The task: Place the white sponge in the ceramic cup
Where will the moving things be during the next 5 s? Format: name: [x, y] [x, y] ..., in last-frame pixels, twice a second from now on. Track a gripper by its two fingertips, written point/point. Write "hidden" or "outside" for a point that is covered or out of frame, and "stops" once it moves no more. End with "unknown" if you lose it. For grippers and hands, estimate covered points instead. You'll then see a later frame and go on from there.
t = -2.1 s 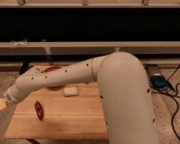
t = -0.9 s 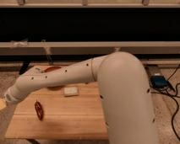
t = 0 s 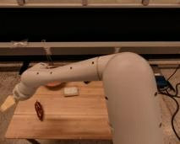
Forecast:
robot's right gripper: [1, 113]/[24, 100] [31, 106]/[50, 95] [53, 100]/[66, 88] [63, 99]/[73, 87] [67, 99]/[76, 87] [68, 99]/[77, 86] [67, 98]/[76, 85] [67, 99]/[76, 87] [67, 99]/[76, 87] [70, 96]/[73, 91] [70, 92]/[71, 91]

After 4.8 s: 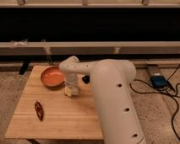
white sponge: [72, 91] [66, 85] [60, 76] [59, 69] [67, 66] [80, 71] [91, 75] [104, 76] [111, 75] [110, 74] [110, 73]
robot's right gripper: [71, 93]/[72, 92] [67, 87]/[68, 87] [61, 79]/[62, 78] [61, 72]/[62, 72] [69, 70]/[70, 69] [81, 73]/[82, 72] [91, 78]/[92, 77] [102, 79]/[103, 78] [110, 77]/[111, 77] stops

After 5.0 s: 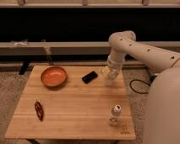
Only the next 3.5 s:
robot's right gripper: [109, 76]/[110, 76] [108, 72]/[109, 72] [107, 73]/[108, 73] [106, 73]/[107, 73] [105, 74]/[108, 73] [102, 75]/[113, 71] [102, 74]/[115, 68] [102, 73]/[116, 68]

